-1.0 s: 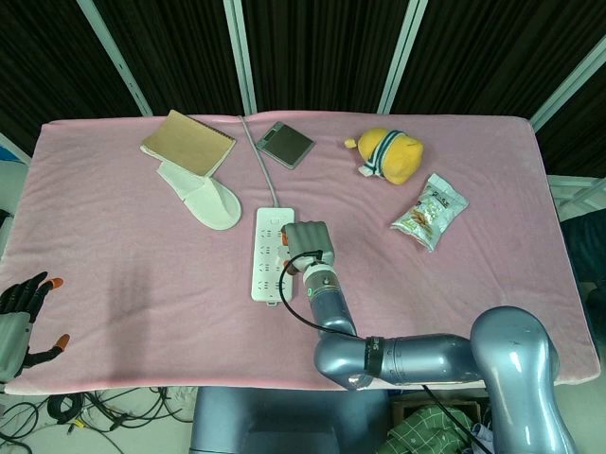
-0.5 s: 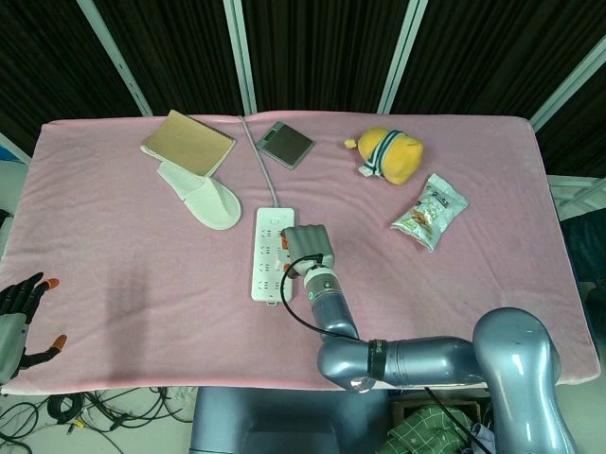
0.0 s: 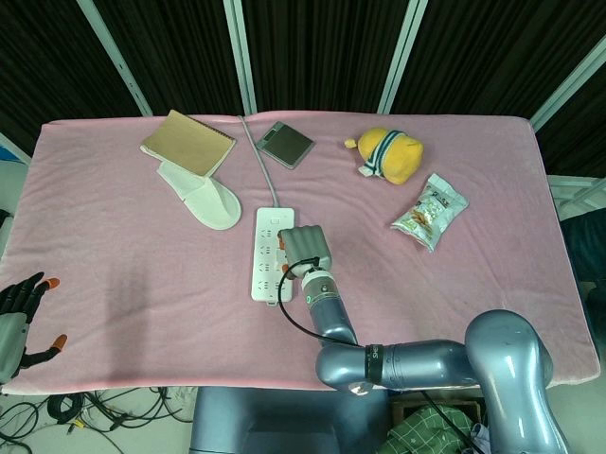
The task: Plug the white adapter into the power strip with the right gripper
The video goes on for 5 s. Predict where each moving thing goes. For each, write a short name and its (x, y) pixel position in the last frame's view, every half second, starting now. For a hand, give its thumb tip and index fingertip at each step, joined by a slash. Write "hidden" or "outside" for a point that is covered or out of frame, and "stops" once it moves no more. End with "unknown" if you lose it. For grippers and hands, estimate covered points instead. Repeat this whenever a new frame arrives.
white adapter: (286, 259) (289, 260) (288, 262) (287, 262) (285, 262) (283, 261) (283, 261) (280, 263) (277, 265) stops
right robot hand: (284, 265)/(282, 249) (287, 266)/(286, 251) (285, 267)/(284, 252) (284, 268)/(283, 253) (283, 269)/(281, 253) (281, 269)/(279, 253) (281, 269)/(278, 253) (277, 272)/(275, 255) (274, 274)/(272, 257) stops

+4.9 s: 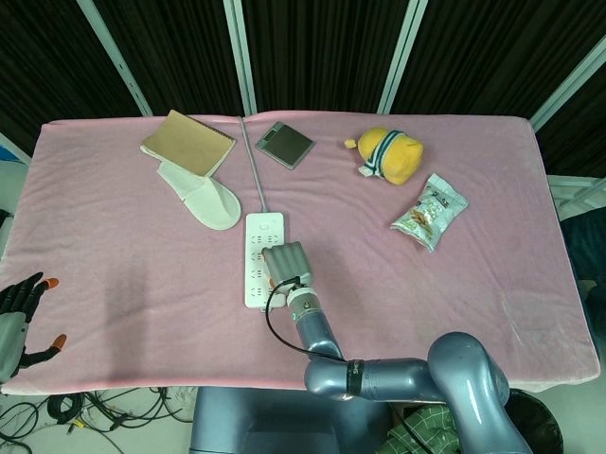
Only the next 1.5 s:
right robot hand: (272, 277)/(268, 260) (272, 278)/(269, 260) (273, 279)/(269, 261) (284, 274)/(279, 249)

